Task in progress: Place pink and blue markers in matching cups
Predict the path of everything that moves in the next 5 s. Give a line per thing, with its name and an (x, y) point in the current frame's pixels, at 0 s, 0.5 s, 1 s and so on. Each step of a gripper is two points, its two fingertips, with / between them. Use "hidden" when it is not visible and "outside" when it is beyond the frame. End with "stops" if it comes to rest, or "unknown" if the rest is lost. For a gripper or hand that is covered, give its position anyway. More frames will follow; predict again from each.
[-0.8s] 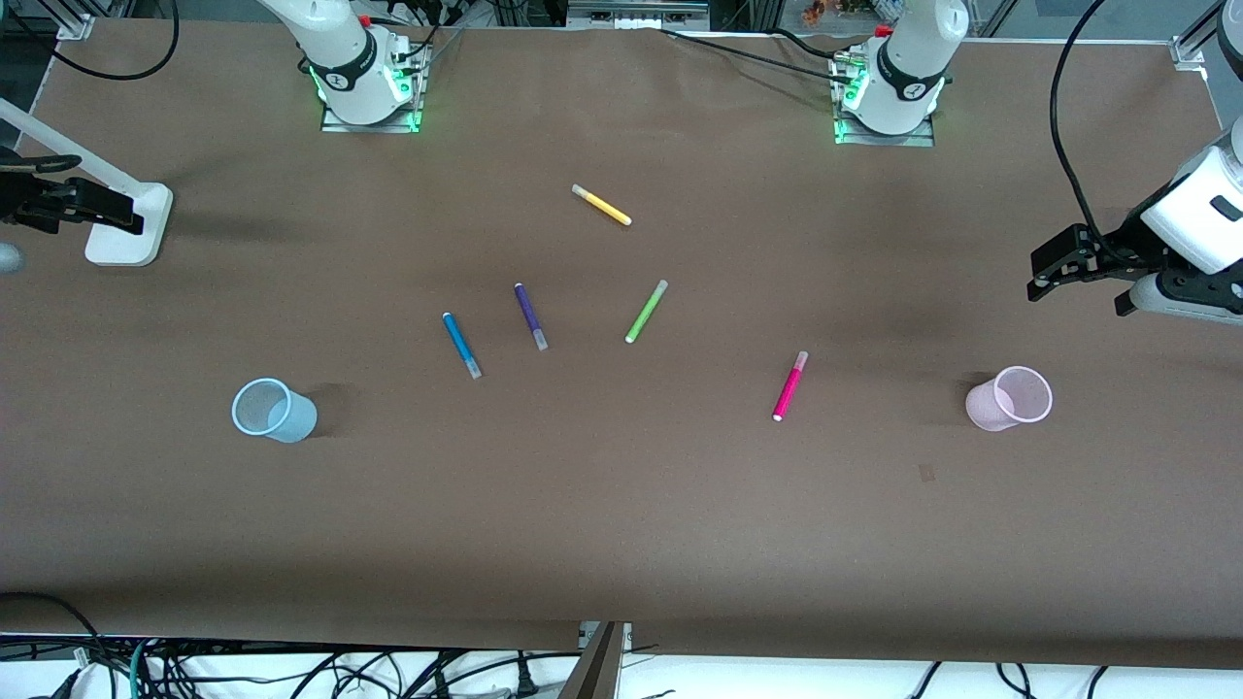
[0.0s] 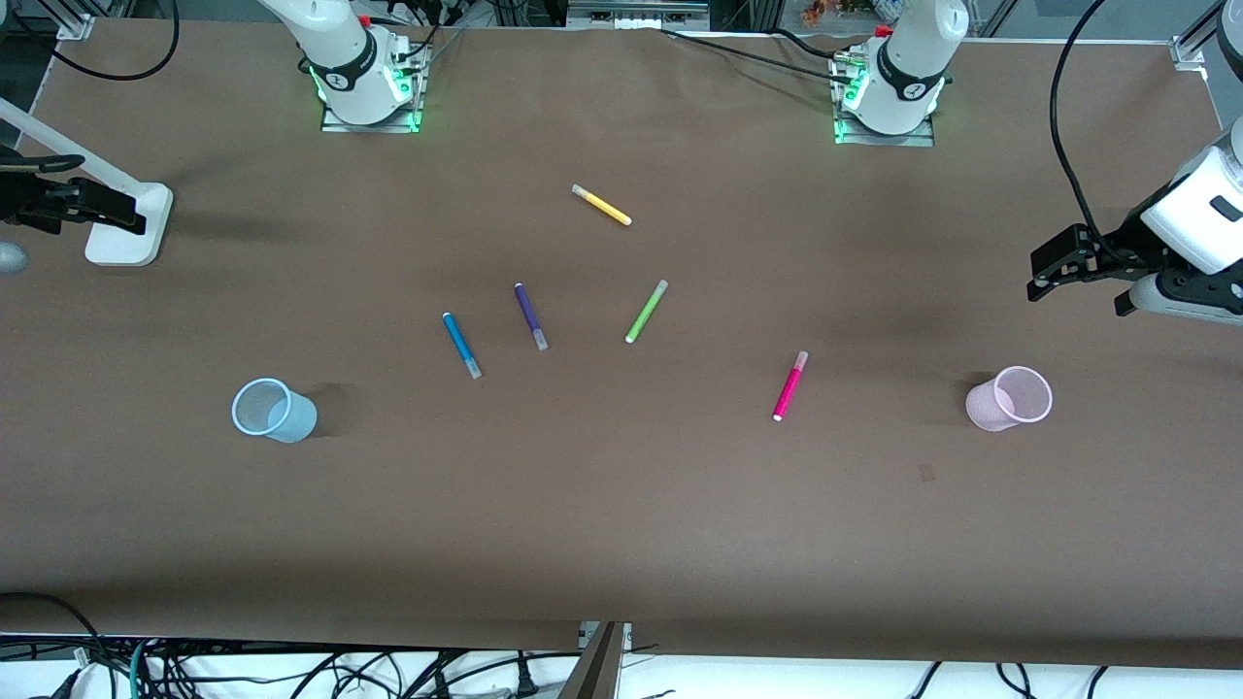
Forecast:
blue marker: (460, 346) (460, 346) (460, 346) (460, 346) (460, 346) (460, 346) (460, 346) (460, 346) (460, 346) (460, 346) (421, 361)
robot's left gripper: (1031, 295)/(1112, 307) (969, 330)/(1043, 348) (871, 392)/(932, 411) (795, 387)/(846, 408) (783, 374)/(831, 396) (782, 365)/(822, 383) (786, 364)/(814, 376) (796, 368)/(804, 372) (868, 338)/(878, 343) (1015, 334)/(1025, 341) (1092, 341)/(1102, 350)
robot's right gripper: (62, 227)/(140, 228) (95, 249)/(170, 248) (211, 319)/(278, 309) (335, 374)/(394, 356) (396, 395)/(448, 376) (417, 377)/(467, 359) (431, 361)/(477, 345) (434, 358)/(474, 344) (443, 357)/(473, 347) (454, 353)/(464, 350) (441, 366)/(450, 362)

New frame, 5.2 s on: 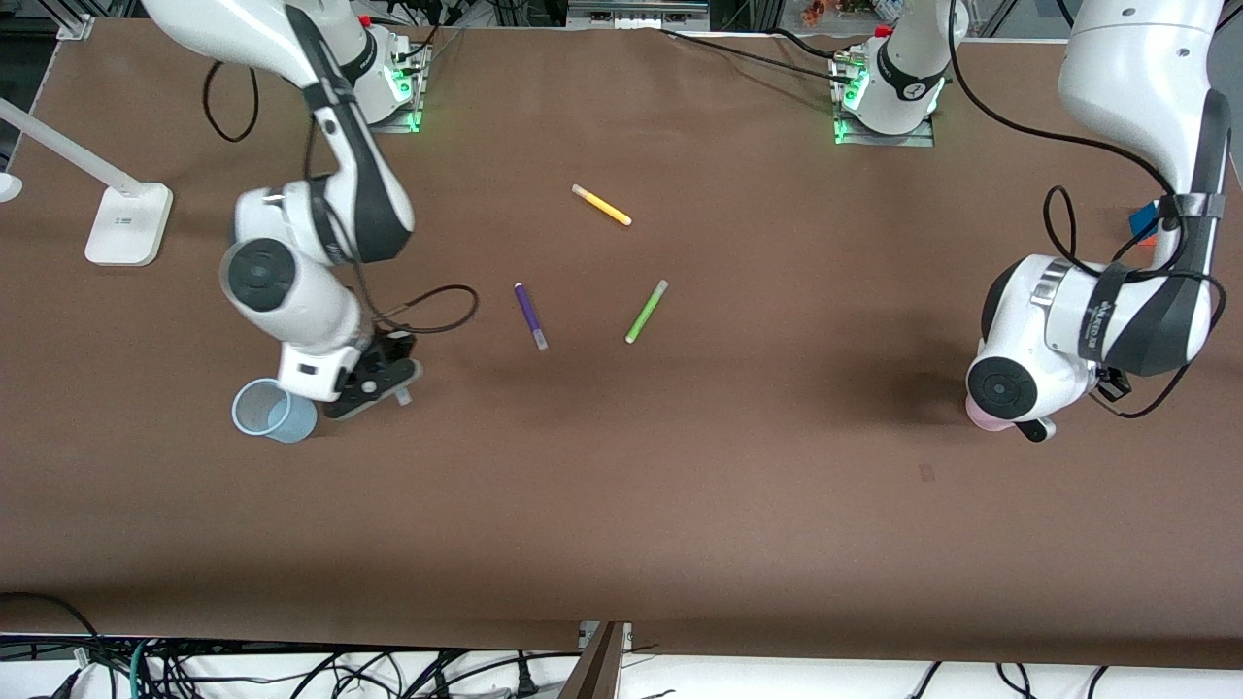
blue marker: (392, 373) (309, 393) (288, 397) (266, 402) (258, 404) (258, 405) (265, 409) stops
robot's left gripper: (1099, 345)/(1108, 354) (1081, 349)/(1089, 357) (1061, 349)/(1095, 386) (1002, 365)/(1069, 402) (1012, 347)/(1093, 362) (1006, 297)/(1083, 309) (1013, 277)/(1091, 293) (1053, 274)/(1133, 292) (1036, 272)/(1115, 292) (1024, 269)/(1102, 290) (1016, 273)/(1095, 292)
robot's right gripper: (385, 377)/(395, 371) (300, 395)/(308, 386) (272, 404)/(277, 394) (271, 415)/(275, 405) (265, 416)/(269, 406) (273, 419)/(277, 409) (261, 429)/(272, 398) (223, 442)/(247, 385) (153, 395)/(194, 349) (119, 275)/(190, 262) (51, 192)/(134, 188)

